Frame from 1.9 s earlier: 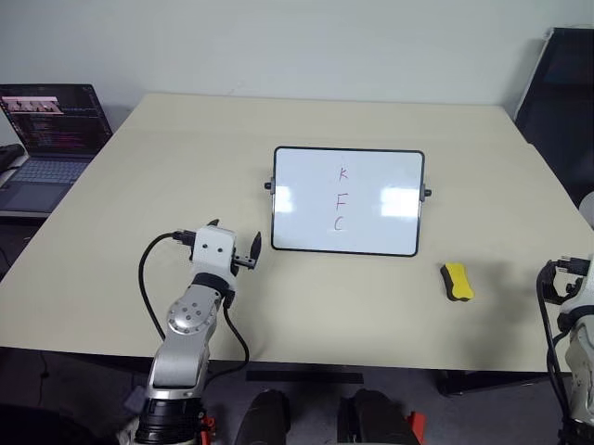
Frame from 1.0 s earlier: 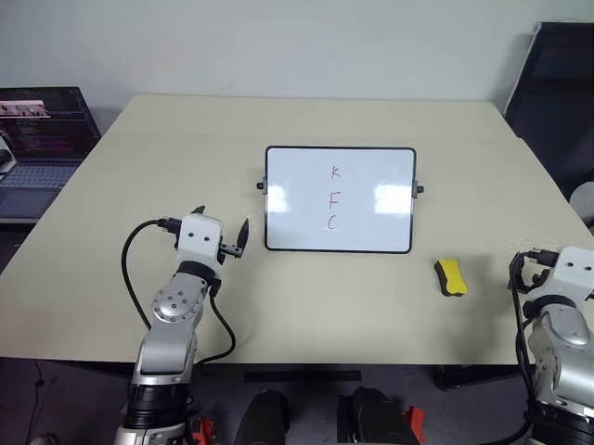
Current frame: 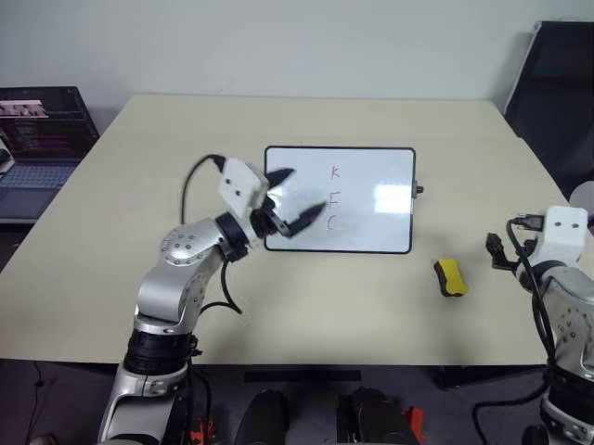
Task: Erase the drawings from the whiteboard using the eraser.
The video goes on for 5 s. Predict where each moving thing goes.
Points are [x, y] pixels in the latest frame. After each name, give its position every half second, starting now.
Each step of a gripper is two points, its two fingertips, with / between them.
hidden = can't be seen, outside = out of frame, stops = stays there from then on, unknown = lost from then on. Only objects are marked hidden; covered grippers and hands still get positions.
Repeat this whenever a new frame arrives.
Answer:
yellow and black eraser: [451, 277] [451, 277] [451, 277] [452, 277] [457, 278] [439, 204] [395, 151] [363, 152] [345, 160] [336, 172] [347, 166]
left gripper: [294, 170]/[326, 203] [330, 250]/[341, 291] [327, 258]/[336, 300] [327, 259]/[334, 301] [327, 256]/[335, 299] [314, 223]/[333, 258] [292, 208]/[319, 234] [275, 202]/[306, 228] [266, 197]/[299, 222] [260, 199]/[294, 223] [266, 196]/[300, 219]
right gripper: [489, 235]/[542, 229] [454, 248]/[478, 221] [438, 265]/[459, 238] [434, 273]/[453, 243] [444, 275]/[461, 259] [428, 205]/[445, 192] [384, 155]/[402, 143] [353, 156]/[370, 144] [336, 164]/[353, 151] [327, 176]/[344, 163] [338, 170]/[354, 158]

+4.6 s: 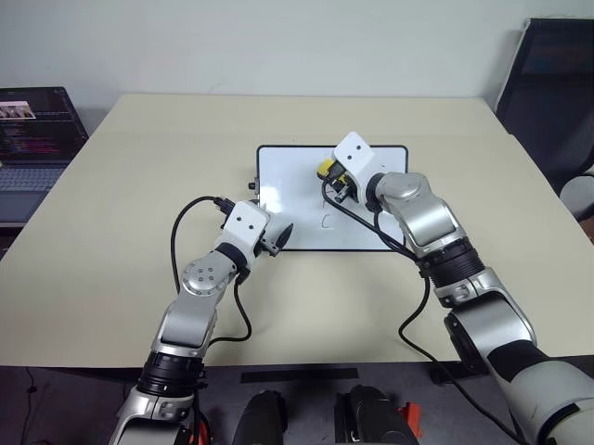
yellow and black eraser: [334, 174] [350, 164] [339, 161] [325, 164] [324, 172] [341, 161] [344, 159] [353, 156] [322, 168] [319, 171] [353, 158]
left gripper: [259, 199]/[293, 223] [268, 195]/[302, 218] [267, 194]/[301, 218] [263, 195]/[297, 219] [262, 195]/[296, 219] [268, 192]/[303, 216] [268, 191]/[303, 215] [267, 191]/[301, 215] [265, 191]/[298, 216] [261, 192]/[295, 216] [267, 189]/[302, 214]
right gripper: [326, 179]/[343, 166] [341, 168]/[357, 156] [330, 165]/[347, 152] [316, 169]/[333, 156] [316, 176]/[332, 163] [332, 166]/[349, 153] [336, 164]/[353, 151] [344, 160]/[361, 147] [314, 172]/[330, 159] [311, 175]/[328, 162] [344, 162]/[361, 149]

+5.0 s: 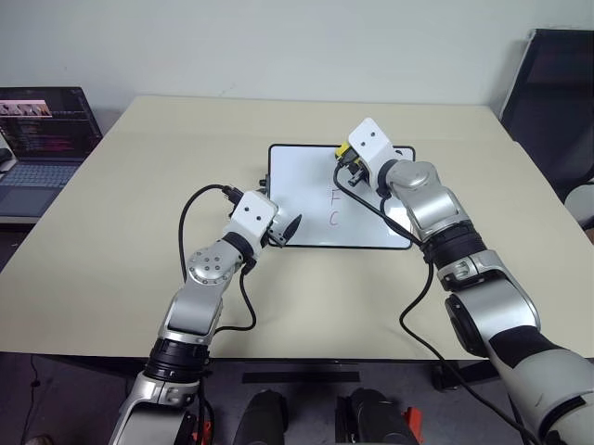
yellow and black eraser: [353, 158] [351, 163] [351, 168] [354, 172] [347, 175] [341, 179] [325, 209] [336, 194] [329, 190] [324, 195] [325, 203]
left gripper: [267, 189]/[302, 214] [268, 196]/[302, 220] [269, 205]/[303, 228] [272, 211]/[305, 234] [270, 207]/[304, 229] [268, 202]/[303, 225] [261, 205]/[297, 227] stops
right gripper: [344, 162]/[361, 149] [343, 167]/[359, 154] [343, 173]/[359, 159] [345, 176]/[361, 162] [339, 180]/[355, 166] [332, 184]/[348, 171] [317, 214]/[332, 199] [329, 199]/[343, 184] [322, 196]/[336, 181] [317, 200]/[331, 185] [317, 209]/[332, 194]

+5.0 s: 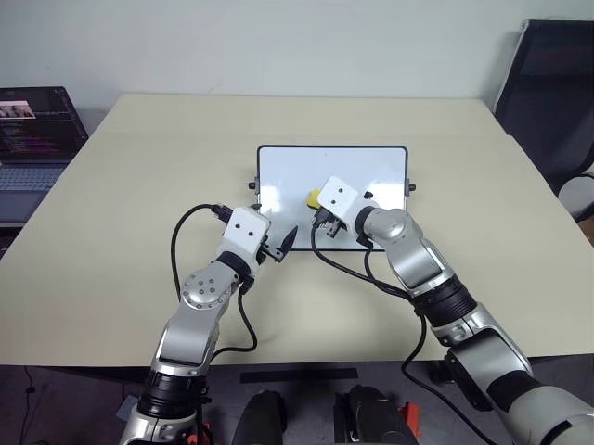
yellow and black eraser: [325, 204] [331, 199] [345, 204] [358, 198] [347, 191] [337, 204] [336, 225] [337, 228] [324, 200] [319, 218] [323, 239]
left gripper: [261, 204]/[298, 225] [261, 205]/[298, 226] [263, 209]/[300, 230] [268, 212]/[303, 234] [272, 213]/[307, 236] [266, 214]/[301, 236] [262, 213]/[299, 235] [262, 214]/[298, 236] [264, 210]/[300, 232] [260, 221]/[297, 241] [264, 221]/[301, 242]
right gripper: [317, 210]/[332, 195] [324, 204]/[339, 190] [337, 207]/[355, 196] [349, 202]/[367, 189] [338, 195]/[354, 183] [328, 209]/[344, 195] [328, 230]/[343, 216] [330, 233]/[344, 219] [317, 205]/[332, 190] [313, 226]/[325, 209] [317, 247]/[327, 230]

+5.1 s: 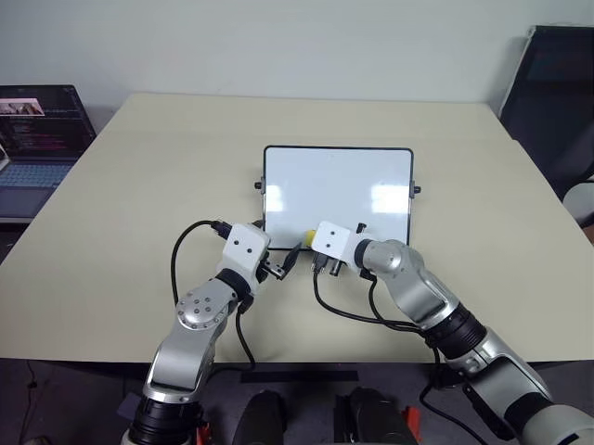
yellow and black eraser: [323, 242] [356, 224] [384, 216] [405, 224] [427, 236] [448, 260] [439, 264] stops
left gripper: [265, 221]/[302, 242] [276, 218]/[310, 242] [292, 220]/[321, 248] [314, 226]/[338, 262] [331, 237]/[348, 278] [328, 259]/[335, 303] [327, 261]/[333, 305] [318, 245]/[329, 288] [309, 229]/[325, 271] [288, 220]/[310, 256] [213, 234]/[254, 248]
right gripper: [317, 249]/[328, 233] [348, 230]/[362, 214] [375, 219]/[391, 206] [395, 225]/[413, 215] [417, 235]/[435, 228] [438, 259]/[456, 252] [432, 262]/[448, 254] [436, 251]/[457, 234] [440, 240]/[465, 214] [451, 234]/[483, 206] [486, 248]/[540, 246]

